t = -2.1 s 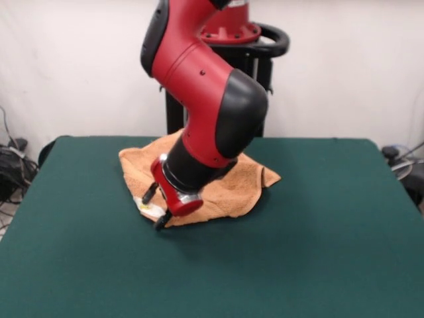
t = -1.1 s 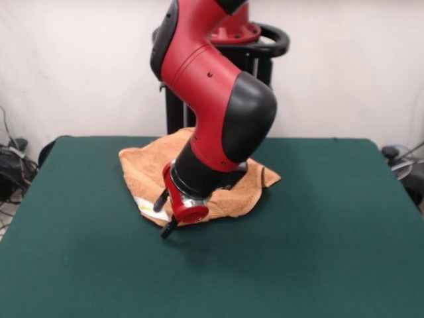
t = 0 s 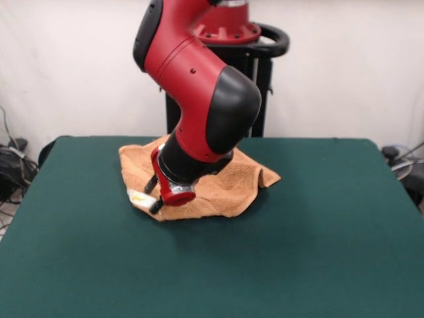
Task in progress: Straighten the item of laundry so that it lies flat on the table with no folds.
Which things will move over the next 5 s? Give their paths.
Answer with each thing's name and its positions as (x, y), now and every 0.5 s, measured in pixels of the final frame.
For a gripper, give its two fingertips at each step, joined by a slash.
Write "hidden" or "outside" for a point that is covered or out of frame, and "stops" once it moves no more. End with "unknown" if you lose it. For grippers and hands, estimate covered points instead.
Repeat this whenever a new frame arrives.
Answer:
orange towel: (192, 178) (191, 175) (191, 174) (191, 174) (190, 175) (188, 178) (184, 185) (184, 186) (184, 185) (183, 189) (185, 200)
gripper: (150, 208)/(145, 192) (145, 197)/(145, 197) (144, 196)/(144, 196) (143, 193)/(143, 193) (143, 192)/(143, 192) (139, 194)/(139, 194) (129, 207)/(129, 207) (131, 210)/(131, 210) (138, 219)/(138, 219) (150, 236)/(150, 236) (171, 256)/(171, 256)

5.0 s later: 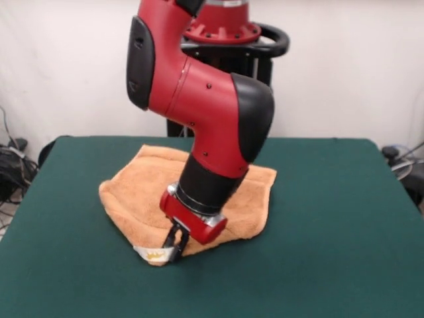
orange towel: (185, 200) (187, 212) (190, 223) (190, 227) stops
gripper: (170, 255)/(170, 255) (185, 272)/(185, 272) (199, 284)/(199, 284) (203, 290)/(203, 290) (205, 291)/(196, 288) (218, 302)/(193, 293) (217, 306)/(191, 297) (211, 301)/(186, 292) (210, 270)/(186, 262) (205, 237)/(183, 231) (197, 213)/(176, 209)

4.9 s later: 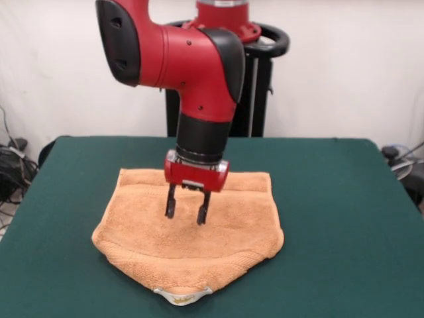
orange towel: (189, 229) (189, 229) (189, 229) (189, 229) (189, 229) (189, 228) (189, 228) (189, 228) (189, 228) (187, 224) (187, 216)
gripper: (199, 217)/(177, 214) (192, 198)/(172, 196) (182, 193)/(162, 192) (186, 196)/(167, 195) (187, 196)/(168, 196) (188, 197)/(176, 197) (184, 196)/(184, 196) (184, 196)/(184, 196) (183, 196)/(183, 196) (181, 191)/(181, 191) (183, 184)/(183, 184)

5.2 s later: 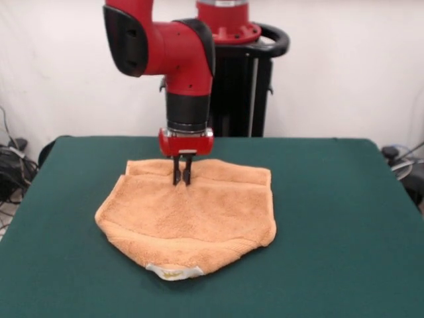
orange towel: (187, 213) (190, 202) (191, 198) (191, 196) (189, 188) (186, 168) (186, 153) (187, 158) stops
gripper: (185, 181)/(185, 181) (189, 172)/(189, 172) (188, 169)/(188, 169) (188, 169)/(188, 169) (185, 160)/(185, 160) (186, 132)/(186, 132) (186, 106)/(185, 106) (218, 114)/(201, 114) (217, 113)/(200, 114) (198, 114)/(179, 112) (196, 114)/(176, 111)

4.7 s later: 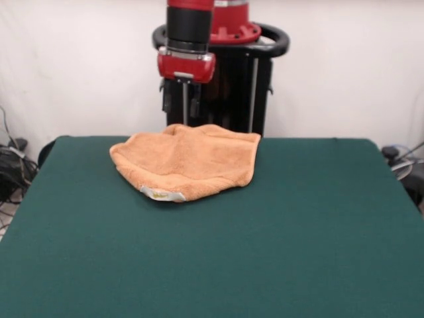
gripper: (193, 112)/(174, 110) (198, 119)/(178, 117) (198, 139)/(177, 137) (210, 178)/(190, 171) (205, 207)/(190, 195) (176, 211)/(169, 195) (160, 211)/(155, 194) (149, 218)/(145, 201) (140, 209)/(138, 202) (122, 193)/(122, 193) (111, 191)/(108, 176)

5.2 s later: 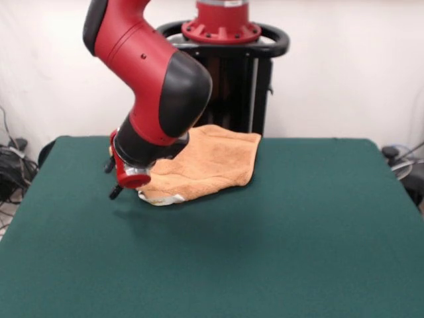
gripper: (110, 191)/(106, 173) (108, 197)/(105, 180) (116, 216)/(114, 199) (135, 221)/(131, 205) (159, 218)/(153, 201) (148, 217)/(143, 200) (157, 213)/(152, 196) (161, 207)/(156, 190) (142, 198)/(140, 188) (126, 187)/(126, 187) (123, 185)/(123, 185)

